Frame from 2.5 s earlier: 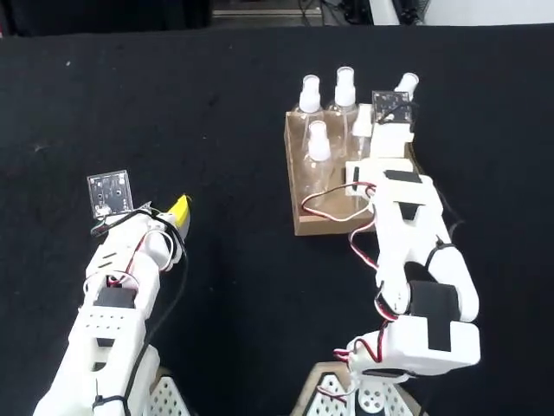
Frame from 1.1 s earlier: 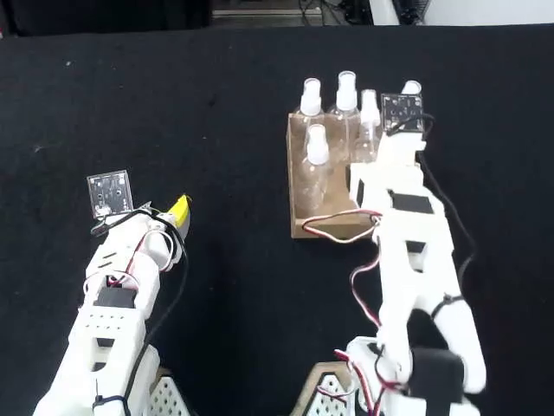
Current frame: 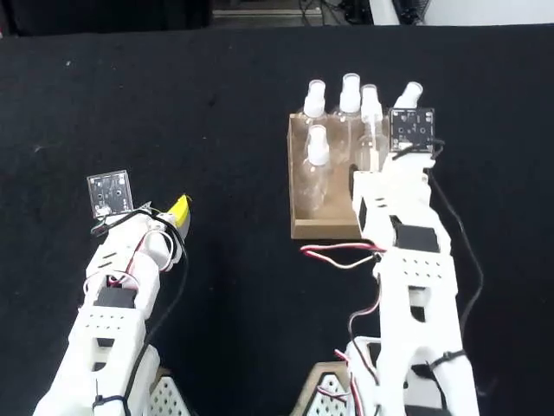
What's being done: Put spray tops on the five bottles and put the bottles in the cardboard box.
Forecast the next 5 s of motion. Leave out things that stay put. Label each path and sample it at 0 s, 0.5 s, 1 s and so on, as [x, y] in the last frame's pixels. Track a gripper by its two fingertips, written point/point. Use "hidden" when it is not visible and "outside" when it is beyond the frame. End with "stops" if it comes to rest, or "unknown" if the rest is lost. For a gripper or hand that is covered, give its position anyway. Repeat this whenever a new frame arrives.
clear spray bottle with white top: [372, 139] [393, 132] [413, 124] [449, 124] [526, 147] [525, 162] [526, 168] [528, 178] [531, 192] [531, 199] [531, 199]
right gripper: [353, 164]/[389, 162] [370, 154]/[410, 155] [388, 145]/[431, 147] [420, 137]/[466, 145] [495, 140]/[538, 163] [501, 150]/[539, 172] [509, 153]/[542, 176] [516, 159]/[544, 183] [520, 173]/[546, 195] [523, 180]/[547, 202] [524, 180]/[549, 203]

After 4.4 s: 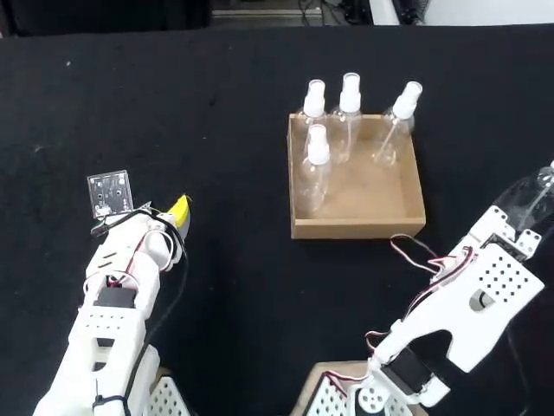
clear spray bottle with white top: [531, 198] [531, 199] [534, 206] [537, 212] [537, 213] [537, 213] [536, 214] [534, 216] hidden hidden hidden
right gripper: [523, 179]/[547, 202] [523, 180]/[548, 203] [529, 182]/[551, 210] [534, 185]/[552, 218] [534, 186]/[552, 220] [533, 186]/[552, 222] [530, 195]/[552, 230] [526, 206]/[552, 238] [524, 200]/[552, 231] [523, 193]/[552, 222] [527, 183]/[552, 214]

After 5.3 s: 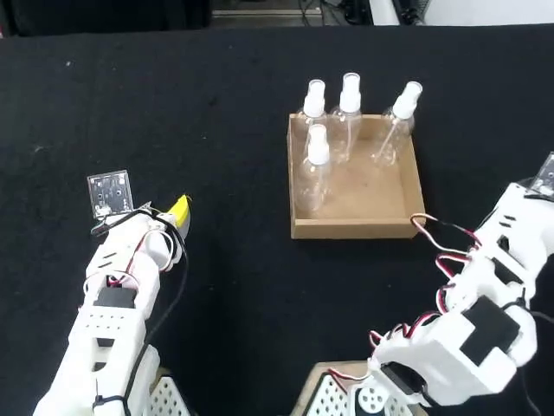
clear spray bottle with white top: hidden hidden hidden hidden hidden hidden [538, 204] [495, 189] [441, 171] [387, 154] [372, 159]
right gripper: [531, 179]/[552, 211] [534, 177]/[552, 208] [532, 179]/[552, 208] [532, 180]/[552, 206] [534, 177]/[552, 203] [536, 175]/[552, 201] [538, 176]/[552, 200] [489, 167]/[512, 185] [428, 156]/[458, 167] [367, 145]/[405, 148] [351, 149]/[391, 148]

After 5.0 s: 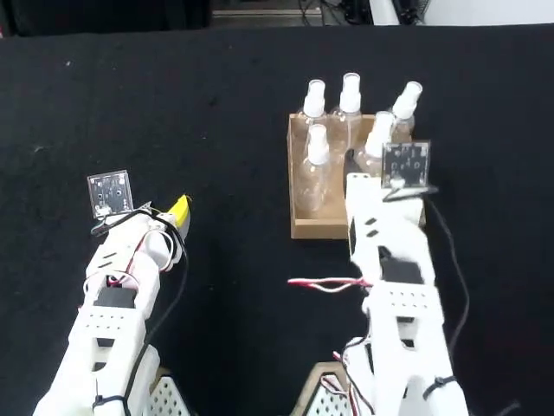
clear spray bottle with white top: [372, 159] [371, 166] [371, 166] [373, 163] [374, 163] [376, 164] [378, 165] [379, 167] stops
left gripper: [183, 197]/[185, 195] [151, 202]/[185, 195] [151, 202]/[185, 195] [151, 202]/[185, 195] [151, 202]/[185, 195] [151, 202]/[185, 195] [151, 202]/[185, 195] [149, 202]/[183, 195] [145, 202]/[179, 194] [145, 202]/[175, 195] [143, 201]/[164, 196]
right gripper: [351, 149]/[391, 148] [350, 153]/[391, 151] [350, 153]/[391, 151] [350, 153]/[392, 152] [352, 153]/[394, 153] [355, 153]/[398, 153] [356, 155]/[403, 155] [357, 159]/[406, 159] [358, 161]/[408, 161] [362, 165]/[411, 166] [363, 182]/[409, 182]

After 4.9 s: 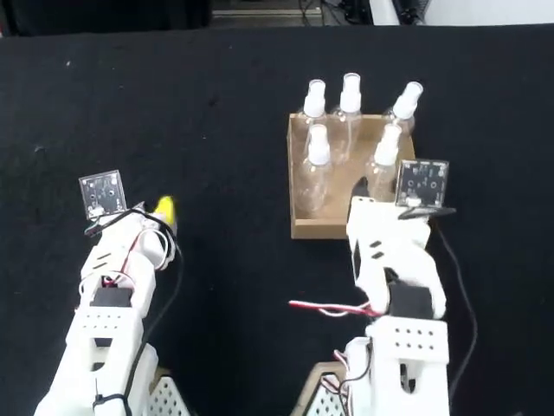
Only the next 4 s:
left gripper: [144, 202]/[167, 196] [138, 199]/[153, 195] [133, 196]/[140, 195] [132, 195]/[137, 194] [138, 201]/[143, 200] [112, 223]/[115, 225] [105, 227]/[108, 231] [109, 234]/[112, 237] [113, 241]/[116, 243]
right gripper: [364, 177]/[412, 178] [356, 201]/[399, 201] [348, 225]/[385, 223] [358, 250]/[374, 248] [361, 255]/[372, 253] stops

